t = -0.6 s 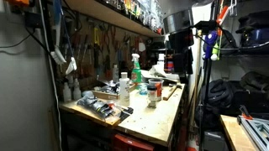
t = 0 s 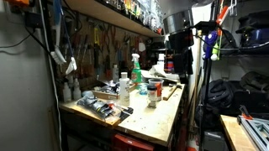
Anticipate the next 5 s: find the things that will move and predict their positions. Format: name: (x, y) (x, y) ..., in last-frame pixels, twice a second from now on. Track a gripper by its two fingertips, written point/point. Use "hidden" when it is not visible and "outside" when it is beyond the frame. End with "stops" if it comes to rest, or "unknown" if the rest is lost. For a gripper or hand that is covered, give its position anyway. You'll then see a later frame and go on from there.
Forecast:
gripper: (189, 75)/(184, 83) (189, 75)/(184, 83) (188, 75)/(182, 83) (154, 78)/(141, 81) (139, 88)/(125, 92) (137, 88)/(123, 93) (134, 98)/(124, 103) (131, 103)/(126, 106) (130, 105)/(125, 109) (127, 107)/(124, 109) (125, 108)/(124, 108)

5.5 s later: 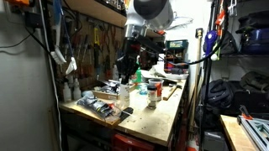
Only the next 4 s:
white marker pen: (116, 82) (130, 61) (150, 60) (155, 66) (155, 78) (154, 74) (154, 79) (154, 81) (154, 83)
gripper: (125, 85)/(124, 85) (137, 62)/(136, 62) (159, 63)/(158, 63) (158, 68)/(157, 69) (158, 80)/(157, 80) (154, 74)/(153, 75) (156, 77)/(153, 78) (156, 76)/(146, 78) (159, 58)/(147, 59)

